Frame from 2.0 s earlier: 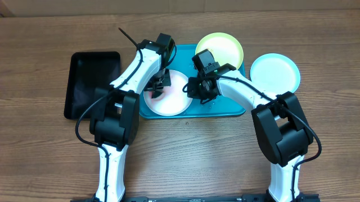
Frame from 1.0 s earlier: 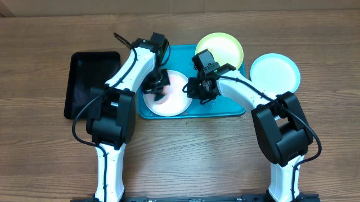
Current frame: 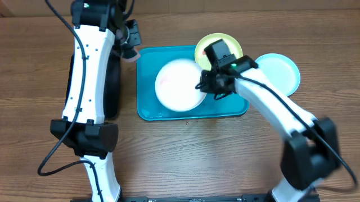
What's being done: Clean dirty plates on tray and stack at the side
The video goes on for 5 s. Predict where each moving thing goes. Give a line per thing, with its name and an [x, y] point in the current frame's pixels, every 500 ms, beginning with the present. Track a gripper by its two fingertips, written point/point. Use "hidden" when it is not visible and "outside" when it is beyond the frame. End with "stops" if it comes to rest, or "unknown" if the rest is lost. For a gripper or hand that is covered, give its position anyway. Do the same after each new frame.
pale pink plate: [181, 85] [187, 68] [192, 58] [190, 63] [173, 83] [215, 76] [277, 62] [275, 74] stops
yellow plate: [219, 55] [219, 55] [219, 55] [219, 55] [219, 55] [219, 55] [219, 55] [219, 55] [219, 55] [217, 57] [207, 70]
green and pink sponge: [130, 54] [121, 57] stops
robot's left gripper: [128, 48]/[128, 48] [119, 50]/[119, 50] stops
robot's right gripper: [209, 86]/[209, 86] [214, 73]/[214, 73] [220, 64]/[220, 64] [222, 63]/[222, 63] [199, 82]/[199, 82] [246, 68]/[246, 68] [297, 82]/[297, 82] [288, 83]/[297, 91] [255, 52]/[263, 58] [235, 68]/[241, 72] [229, 83]/[229, 83]

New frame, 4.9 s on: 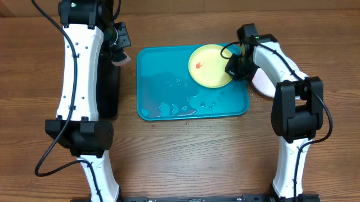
yellow plate: [211, 66] [190, 85] [181, 93] [177, 86] [177, 85] [176, 88] [176, 86] [176, 87] [176, 89] stops
green and pink sponge: [121, 57] [122, 57] [130, 62] [157, 79] [165, 87] [163, 92] [165, 91] [167, 96] [164, 98] [159, 95] [179, 92]
robot's left gripper: [119, 51]/[119, 51] [119, 51]/[119, 51] [130, 56]/[130, 56] [159, 73]/[159, 73] [166, 81]/[166, 81] [162, 87]/[162, 87] [172, 91]/[172, 91] [160, 91]/[160, 91] [178, 88]/[178, 88] [158, 93]/[158, 93] [179, 85]/[179, 85]
robot's right gripper: [232, 79]/[232, 79] [206, 98]/[209, 98] [201, 90]/[208, 91] [200, 89]/[200, 89] [200, 90]/[200, 90] [200, 90]/[200, 90] [200, 91]/[200, 91] [200, 91]/[200, 91] [199, 93]/[199, 93] stops

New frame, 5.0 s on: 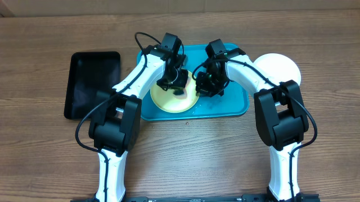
yellow plate: [175, 90] [175, 93] [175, 92] [177, 93] [195, 70] [203, 56] [208, 49] [224, 57] [287, 49] [278, 65] [277, 71]
green and pink sponge: [179, 92] [163, 100] [151, 88] [141, 70] [142, 60] stops
robot's left gripper: [179, 85]/[179, 85] [165, 97]/[165, 97] [174, 86]/[174, 86] [140, 64]/[140, 64] [142, 53]/[142, 53] stops
robot's right gripper: [198, 95]/[199, 95] [199, 96]/[199, 96] [199, 97]/[199, 97] [201, 98]/[201, 98] [222, 73]/[222, 73] [229, 66]/[229, 66] [232, 62]/[232, 62] [251, 65]/[251, 65] [304, 68]/[305, 68] [295, 81]/[296, 82] [291, 89]/[296, 93]

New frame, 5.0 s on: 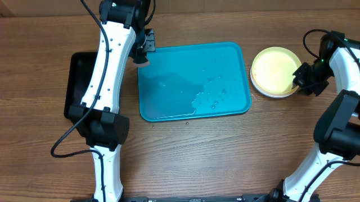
green and pink sponge: [141, 59] [138, 59] [114, 54] [94, 69] [97, 86] [103, 89] stops
robot's left gripper: [141, 53]/[141, 53] [139, 53]/[139, 53] [111, 46]/[111, 46] [89, 62]/[89, 62] [96, 82]/[96, 82] [85, 89]/[104, 84] [93, 53]/[126, 47] [105, 51]/[140, 47] stops
robot's right gripper: [291, 89]/[296, 93] [277, 64]/[294, 76] [242, 56]/[267, 65] [230, 56]/[255, 62] [230, 57]/[256, 64] [230, 59]/[256, 65] [238, 56]/[266, 63] [259, 72]/[291, 74] [268, 57]/[304, 57] [270, 93]/[305, 89] [255, 114]/[284, 109]

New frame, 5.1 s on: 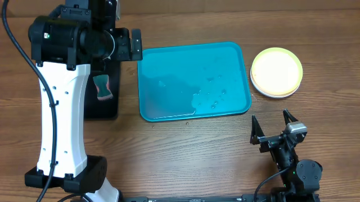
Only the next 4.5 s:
robot's left gripper: [105, 51]/[140, 47] [105, 51]/[140, 47] [105, 51]/[140, 47] [89, 36]/[128, 33] [85, 87]/[123, 87] [98, 108]/[131, 111] [102, 113]/[133, 117] [108, 117]/[137, 120] stops

